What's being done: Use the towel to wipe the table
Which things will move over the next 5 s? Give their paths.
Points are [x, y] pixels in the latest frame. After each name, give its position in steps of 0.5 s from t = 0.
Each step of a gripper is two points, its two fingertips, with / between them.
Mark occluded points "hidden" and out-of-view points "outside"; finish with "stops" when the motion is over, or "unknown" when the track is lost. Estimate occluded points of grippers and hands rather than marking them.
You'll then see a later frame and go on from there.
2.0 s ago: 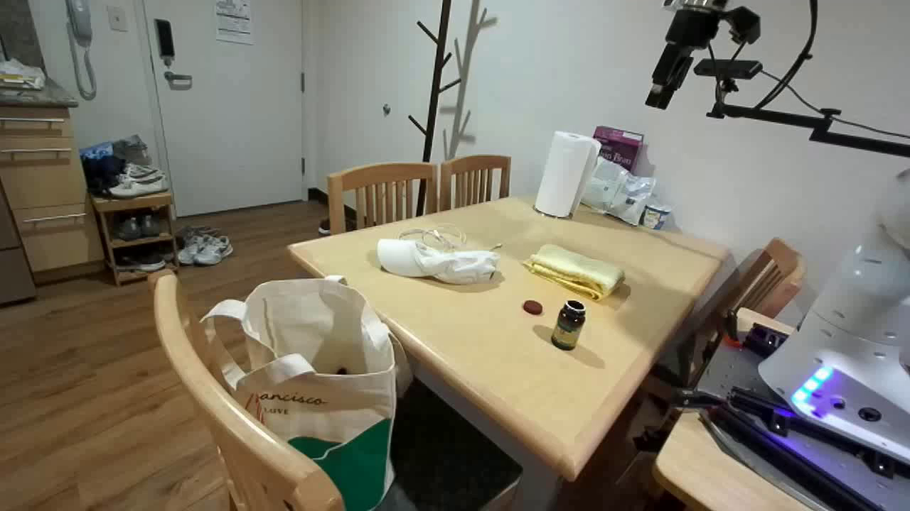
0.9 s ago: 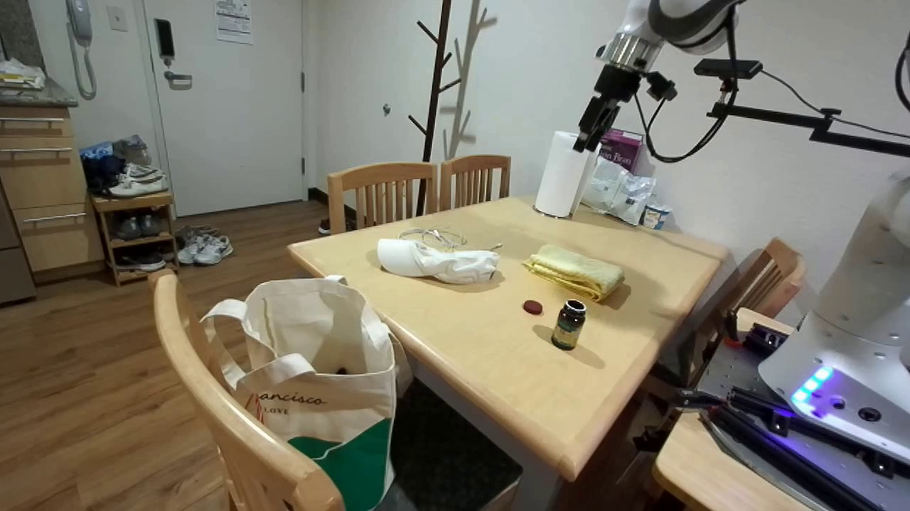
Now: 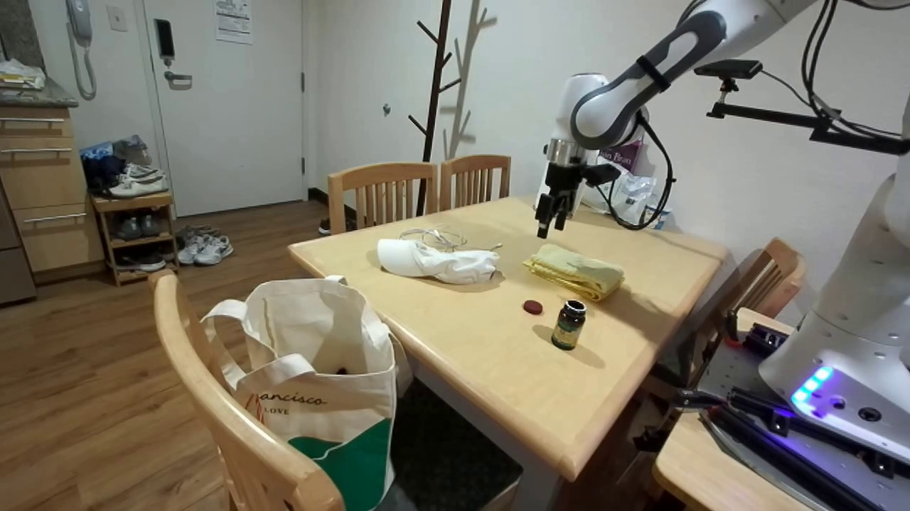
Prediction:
yellow towel: [574, 271] [574, 271] [574, 271] [574, 273] [573, 273] [568, 273] [539, 260] [509, 247] [482, 237] [490, 242] [518, 248]
gripper: [558, 230]/[542, 238] [562, 246]/[543, 254] [578, 257]/[556, 264] [576, 269]/[556, 275] [568, 275]/[559, 278] [562, 277]/[561, 278] [534, 269]/[533, 270] [483, 225]/[482, 226] [469, 222]/[468, 222] [488, 245]/[487, 245] [514, 252]/[513, 252]

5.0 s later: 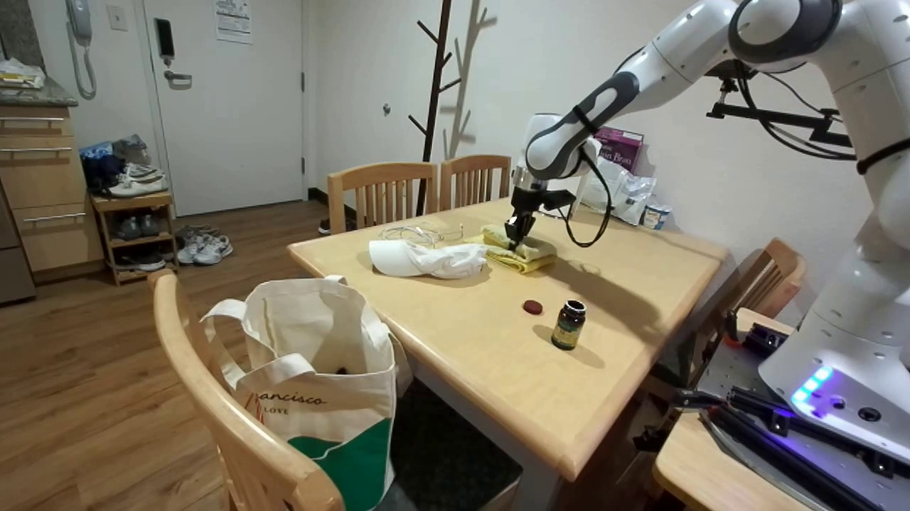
yellow towel: [518, 248] [558, 268] [599, 288] [589, 282] [550, 261] [525, 248] [525, 249] [526, 251] [554, 262] [588, 277] [594, 276]
gripper: [514, 252]/[513, 252] [565, 270]/[564, 270] [607, 292]/[606, 293] [588, 283]/[587, 283] [543, 248]/[542, 248] [506, 222]/[505, 222] [501, 229]/[500, 230] [519, 242]/[518, 243] [555, 259]/[554, 259] [594, 275]/[593, 276] [595, 274]/[594, 274]

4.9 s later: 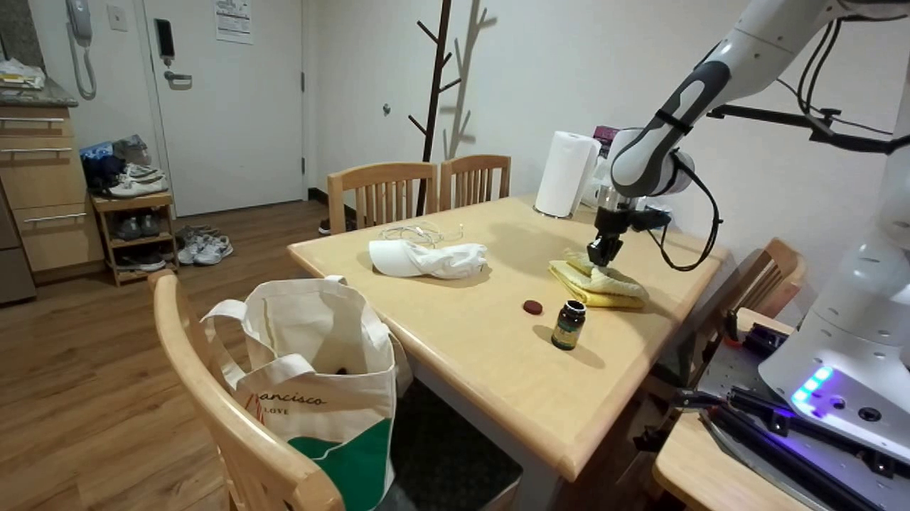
yellow towel: [597, 280] [585, 264] [555, 249] [531, 239] [525, 241] [531, 248] [560, 261] [589, 274] [598, 279] stops
gripper: [598, 277]/[597, 278] [587, 246]/[586, 246] [557, 223]/[556, 224] [522, 214]/[521, 215] [511, 222]/[510, 222] [515, 237]/[514, 238] [542, 246]/[541, 247] [582, 260]/[581, 261] [583, 264]/[582, 264] [577, 245]/[575, 246] [586, 246]/[585, 246]

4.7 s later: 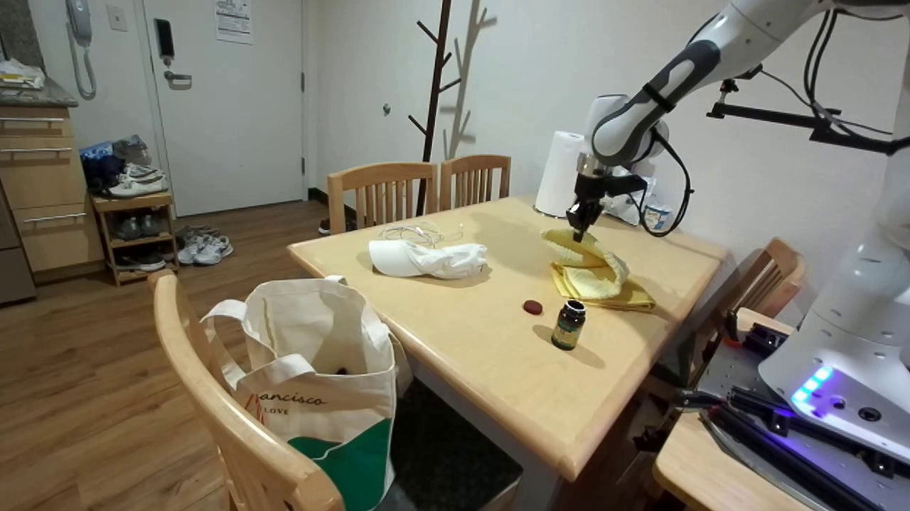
yellow towel: [594, 271] [600, 275] [606, 279] [607, 288] [606, 297] [595, 301] [582, 299] [580, 300] [586, 302] stops
gripper: [579, 241]/[578, 241] [592, 249]/[592, 249] [615, 244]/[615, 244] [620, 263]/[620, 263] [617, 277]/[618, 278] [585, 281]/[585, 282] [570, 283]/[570, 284] [587, 283]/[588, 284] [601, 280]/[602, 280] [600, 278]/[608, 278] [581, 260]/[595, 252]

